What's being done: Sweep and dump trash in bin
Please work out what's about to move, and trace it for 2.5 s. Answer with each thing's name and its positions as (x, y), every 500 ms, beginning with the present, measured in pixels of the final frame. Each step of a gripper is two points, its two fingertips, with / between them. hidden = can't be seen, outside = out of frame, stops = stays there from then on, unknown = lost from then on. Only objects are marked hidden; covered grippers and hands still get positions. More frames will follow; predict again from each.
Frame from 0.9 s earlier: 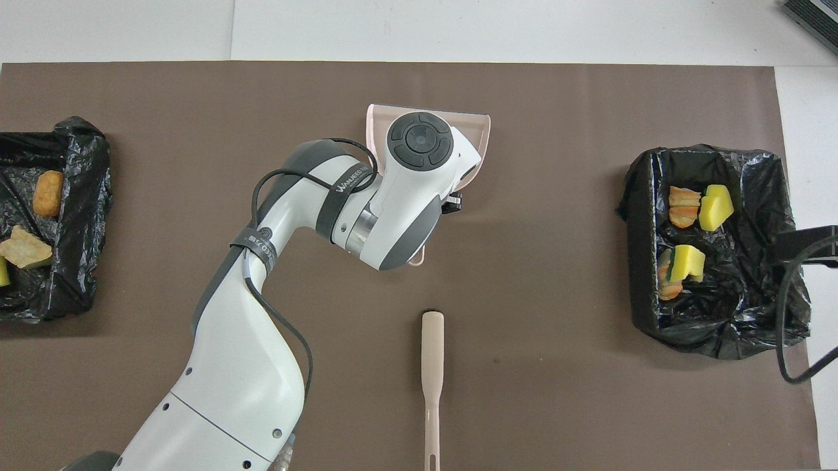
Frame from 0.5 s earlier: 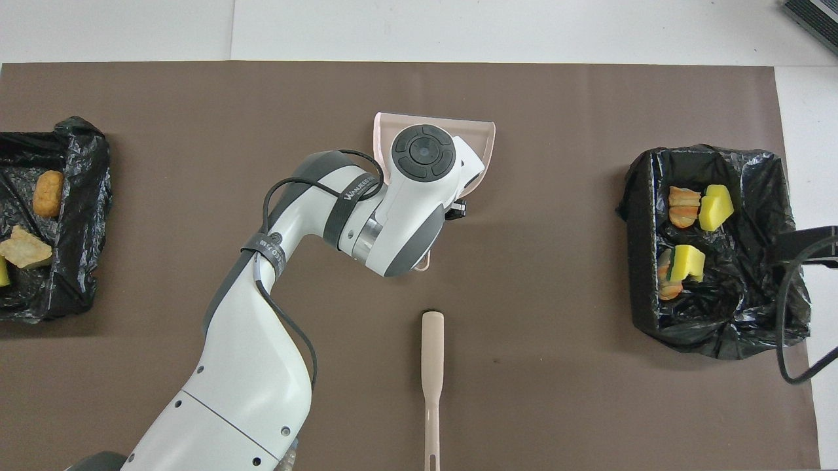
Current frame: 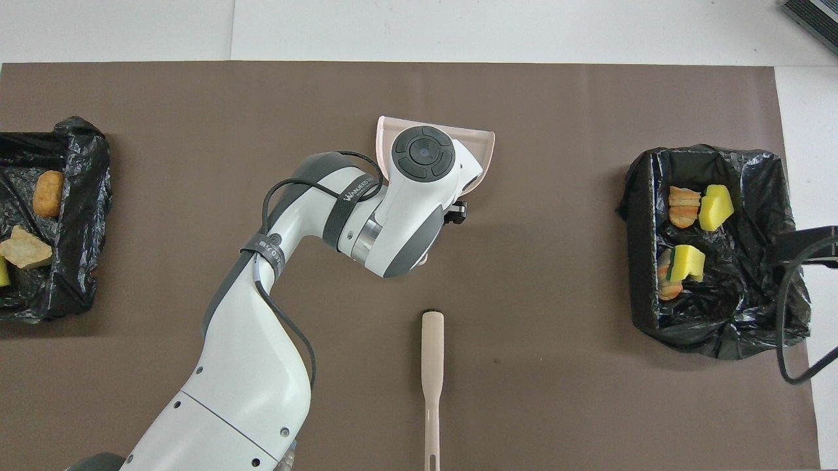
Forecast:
robot's left gripper: (440, 219)/(405, 216) (389, 232)/(336, 231) (250, 221)/(188, 226) (96, 222)/(14, 215) (30, 221)/outside (5, 224)/outside

